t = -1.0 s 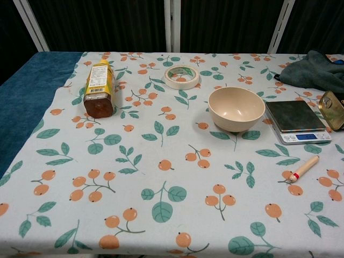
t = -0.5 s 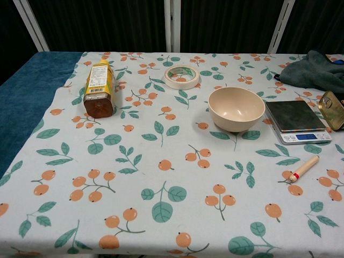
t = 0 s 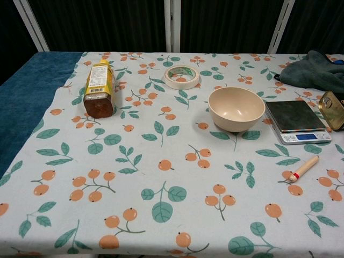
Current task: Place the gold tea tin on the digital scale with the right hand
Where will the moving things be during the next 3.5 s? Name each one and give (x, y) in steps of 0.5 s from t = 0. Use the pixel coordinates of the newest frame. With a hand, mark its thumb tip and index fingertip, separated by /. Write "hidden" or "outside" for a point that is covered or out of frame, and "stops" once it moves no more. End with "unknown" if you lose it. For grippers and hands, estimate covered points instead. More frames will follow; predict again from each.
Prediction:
gold and black tea tin: (339, 111) (339, 111) (339, 111) (339, 110) (339, 104) (330, 95) (313, 97) (303, 105)
right robot hand: outside outside outside (340, 129)/(313, 94) (339, 124)/(321, 101) (327, 115)/(307, 93) (306, 116)/(281, 91) (299, 123)/(265, 89)

